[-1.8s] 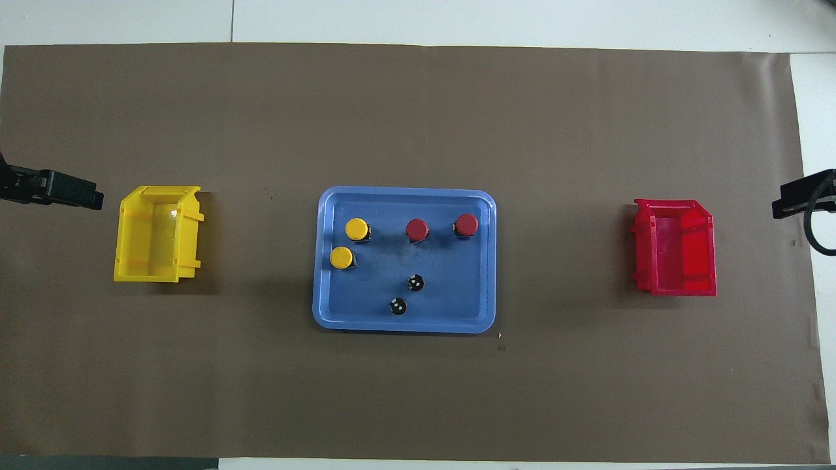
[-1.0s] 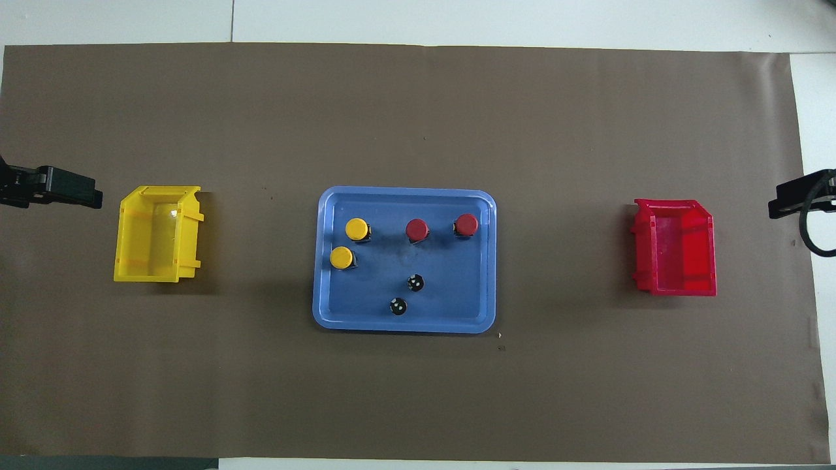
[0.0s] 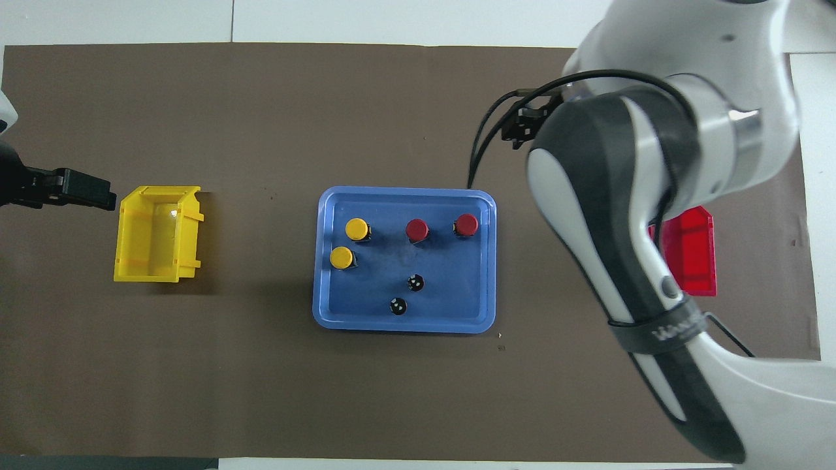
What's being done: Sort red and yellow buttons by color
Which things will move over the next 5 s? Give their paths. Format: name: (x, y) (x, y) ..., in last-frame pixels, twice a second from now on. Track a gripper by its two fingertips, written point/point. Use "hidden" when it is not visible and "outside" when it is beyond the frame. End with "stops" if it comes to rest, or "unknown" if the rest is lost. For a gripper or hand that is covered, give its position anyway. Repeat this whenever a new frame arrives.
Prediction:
red button: (465, 226) (465, 226) (465, 226) (465, 226) hidden (560, 201) (671, 238) (683, 257) (676, 268) stops
yellow button: (342, 259) (342, 259) (342, 259) (342, 259) (342, 259) (342, 259) (342, 259) hidden (342, 259) (342, 259) (288, 249)
robot's left gripper: (107, 201)/(38, 200) (102, 200)/(33, 200) (95, 200)/(26, 201) (95, 200)/(25, 201) (94, 200)/(25, 201) (142, 193)/(77, 198) (301, 231)/(255, 239) (360, 255)/(320, 262) (360, 250)/(322, 257) (350, 253)/(329, 257) (329, 257)/(305, 261)
robot's right gripper: (562, 146)/(503, 145) (493, 190)/(445, 189) (489, 210)/(447, 210) (483, 218)/(445, 218) (473, 223)/(451, 224) (526, 195)/(503, 196) (707, 228)/(685, 233) (704, 249)/(683, 254) (686, 262)/(666, 266) (689, 268)/(667, 273) (721, 244)/(680, 254)

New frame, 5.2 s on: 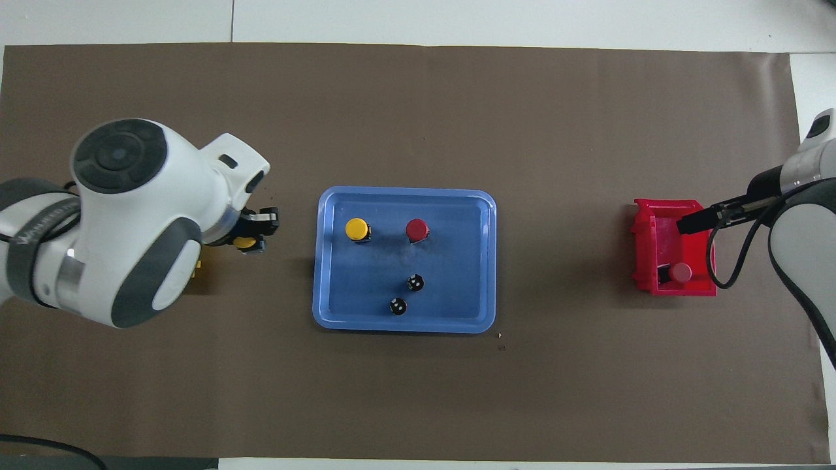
red button: (417, 231) (417, 231) hidden hidden hidden hidden (547, 202) (667, 217) (674, 226) (676, 231) (673, 237)
yellow button: (248, 242) (136, 224) (138, 237) (148, 243) (149, 248) (151, 245) (151, 245) (151, 245) (151, 245) hidden hidden
yellow button: (358, 230) (358, 230) (358, 230) (358, 230) (358, 230) (358, 230) (358, 230) hidden hidden hidden (217, 187)
robot's left gripper: (254, 232)/(229, 235) (112, 209)/(87, 211) (139, 229)/(115, 231) (152, 238)/(130, 240) (161, 239)/(123, 242) (151, 221)/(103, 225) (286, 200)/(233, 212) (383, 230)/(337, 242) (371, 227)/(337, 237) (359, 222)/(341, 228) (209, 175)/(188, 178)
robot's right gripper: (727, 213)/(680, 226) (489, 200)/(436, 201) (427, 209)/(384, 209) (435, 220)/(395, 219) (430, 230)/(402, 230) (435, 225)/(413, 224) (602, 200)/(576, 203) (695, 208)/(673, 213) (703, 217)/(683, 224) (702, 223)/(682, 230) (689, 232)/(670, 238)

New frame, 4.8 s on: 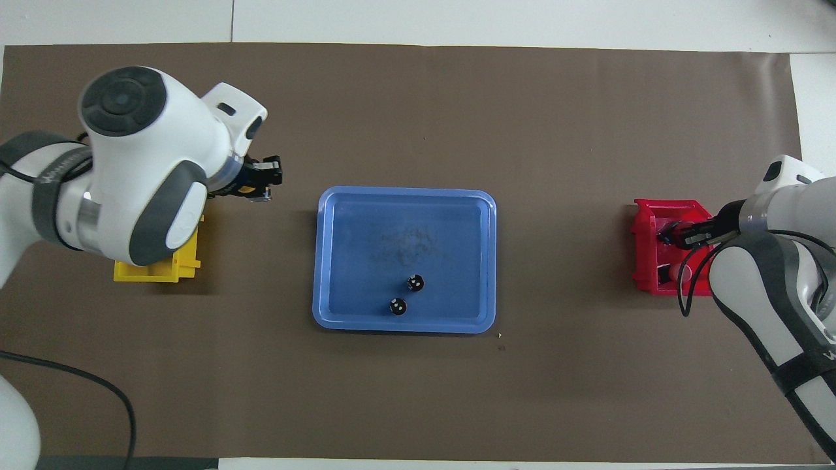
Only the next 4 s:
yellow button: (252, 191) (146, 180) (144, 194) (150, 205) (154, 213) stops
robot's left gripper: (264, 186)/(244, 190) (151, 177)/(130, 177) (149, 192)/(129, 193) (159, 208)/(140, 209) (167, 215)/(148, 216) (162, 215)/(139, 216) (163, 213)/(134, 214) (154, 203)/(115, 205) (93, 170)/(26, 173)
robot's right gripper: (693, 228)/(673, 235) (687, 235)/(667, 242) (721, 218)/(676, 234) (783, 207)/(724, 215) outside/(795, 224) stops

